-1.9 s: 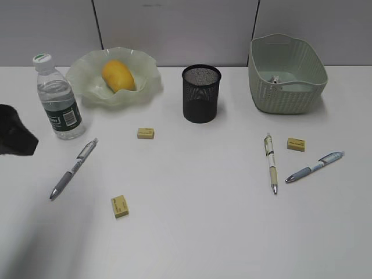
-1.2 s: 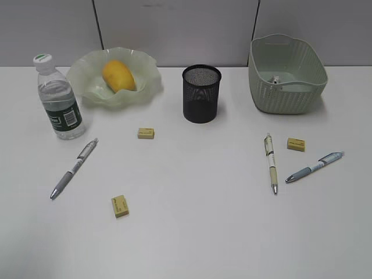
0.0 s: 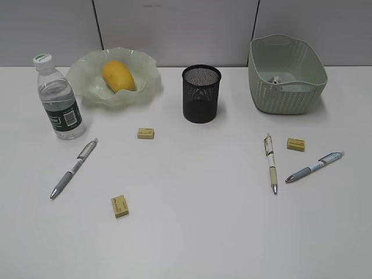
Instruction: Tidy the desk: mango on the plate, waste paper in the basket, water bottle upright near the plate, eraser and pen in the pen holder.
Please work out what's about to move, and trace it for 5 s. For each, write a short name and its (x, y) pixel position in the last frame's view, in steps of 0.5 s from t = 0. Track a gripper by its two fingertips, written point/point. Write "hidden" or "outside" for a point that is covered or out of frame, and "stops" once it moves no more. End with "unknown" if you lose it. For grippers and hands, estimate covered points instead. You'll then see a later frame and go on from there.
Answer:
blue pen: (315, 167) (315, 167) (315, 167) (315, 167) (315, 167) (315, 167) (315, 167) (315, 167) (315, 167) (315, 167) (320, 162)
robot's right gripper: outside outside outside (344, 142)/outside (325, 136)/(357, 146) (311, 154)/(337, 166) (308, 165)/(330, 176) (316, 157)/(335, 169) (314, 158)/(333, 169) (314, 165)/(322, 170) (315, 165)/(321, 169)

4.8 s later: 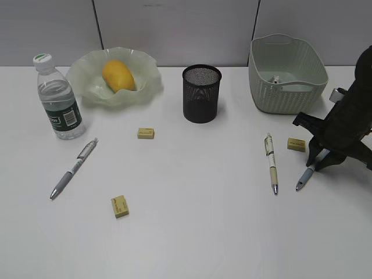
blue pen: (315, 166) (332, 154) (337, 85) (283, 13) (223, 6) (203, 33) (199, 54) (201, 68) (203, 82) stops
robot's right gripper: (314, 165)/(321, 169) (327, 157)/(335, 160) (345, 83)/(353, 87) outside outside (200, 30)/(207, 30) (195, 60)/(204, 58) (189, 50)/(211, 46) (216, 60)/(240, 56) (261, 120)/(287, 111) (289, 105)/(319, 94)

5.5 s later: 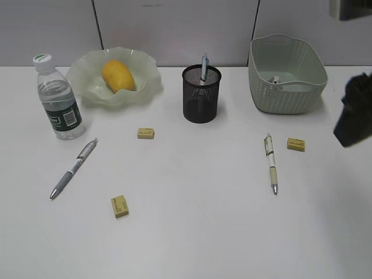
robot's left gripper: outside outside outside outside outside outside outside outside outside (20, 144)/(49, 151) (48, 152)/(73, 159)
robot's right gripper: (346, 136)/outside outside outside stops

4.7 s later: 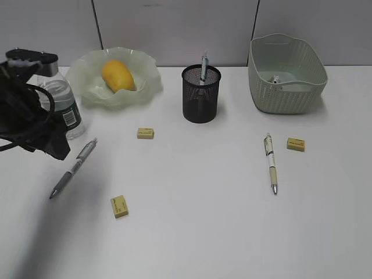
grey pen: (74, 169) (74, 169) (74, 169) (72, 168) (79, 158) (109, 82) (156, 25) (192, 21) (199, 42) (199, 72) (198, 84)
robot's left gripper: (35, 147)/(61, 154) (55, 155)/(77, 162) (63, 166)/(81, 172) (68, 168)/(77, 172) (72, 168)/(76, 169) (107, 82)/(111, 82) (158, 6)/(163, 5) (195, 18)/(200, 18) (198, 44)/(203, 44) (201, 59)/(207, 59) (198, 56)/(211, 56)

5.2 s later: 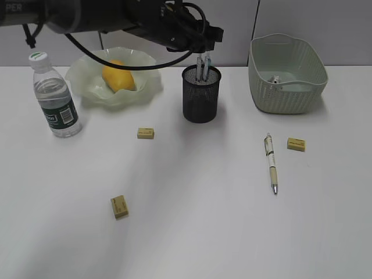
robot's left gripper: (198, 46)/(213, 46) (177, 67)/(203, 70) (136, 91)/(159, 99) (80, 119)/(104, 132) (19, 148)/(45, 164) outside outside stops

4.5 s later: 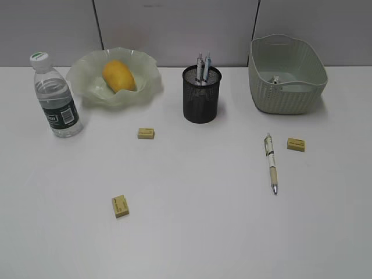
beige pen: (271, 163) (271, 163) (271, 163) (271, 163) (271, 163) (272, 163) (269, 156) (229, 51) (206, 0) (202, 31) (200, 51)
robot's right gripper: outside outside (292, 128)/(323, 129) (265, 150)/(292, 151) (262, 163)/(288, 165) (262, 164)/(282, 165) (266, 154)/(272, 154) (223, 46)/(229, 46) outside (197, 38)/(202, 38) (198, 54)/(204, 54)

